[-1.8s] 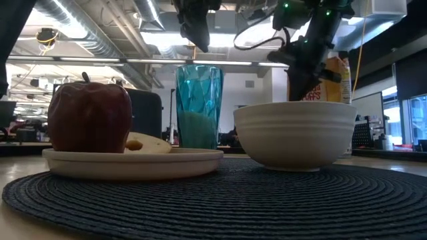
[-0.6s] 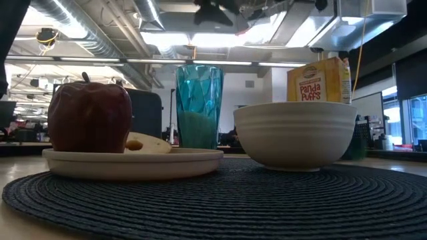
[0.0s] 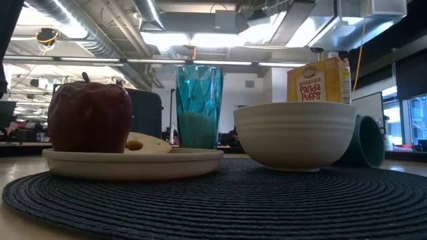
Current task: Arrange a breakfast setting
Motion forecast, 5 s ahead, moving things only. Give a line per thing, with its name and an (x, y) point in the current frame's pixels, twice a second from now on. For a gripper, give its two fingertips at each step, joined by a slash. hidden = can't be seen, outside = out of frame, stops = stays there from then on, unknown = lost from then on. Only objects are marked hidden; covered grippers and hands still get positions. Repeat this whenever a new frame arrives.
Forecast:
iridescent metal spoon: hidden hidden hidden hidden hidden hidden (150, 37) (202, 73) (257, 120) (264, 145) (272, 169)
robot's left gripper: outside outside outside outside outside outside (155, 23)/(155, 23) (285, 45)/(286, 44) (257, 93)/(257, 93) (259, 93)/(258, 90) (267, 110)/(262, 96)
robot's right gripper: outside outside outside outside outside outside/(287, 2) outside outside outside stops

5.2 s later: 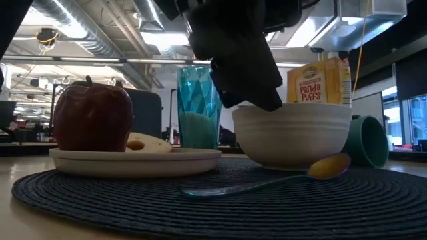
green cup: (363, 142) (363, 142) (361, 142) (362, 142) (325, 118) (289, 94) hidden hidden hidden hidden hidden
robot's left gripper: (264, 108)/(260, 92) outside outside outside outside outside (204, 8)/(210, 8) (200, 17)/(206, 17) outside outside outside
robot's right gripper: outside (373, 52)/(374, 58) (379, 91)/(373, 93) (369, 125)/(359, 114) (342, 123)/(342, 120) (294, 88)/(294, 88) (304, 119)/(304, 119) (300, 121)/(301, 122) (275, 76)/(279, 82) outside outside

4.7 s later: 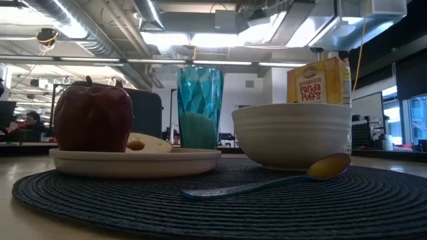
robot's left gripper: outside outside (125, 26)/(125, 26) (108, 23)/(108, 23) (102, 27)/(102, 27) (100, 35)/(100, 35) (98, 38)/(98, 38) (94, 39)/(94, 39) (94, 45)/(94, 45) stops
robot's right gripper: outside outside (326, 5)/(326, 5) (336, 14)/(336, 14) (329, 21)/(329, 21) (341, 23)/(341, 23) (342, 35)/(342, 35) (344, 36)/(344, 36) (344, 49)/(344, 49) (344, 53)/(344, 53) (344, 53)/(344, 53)

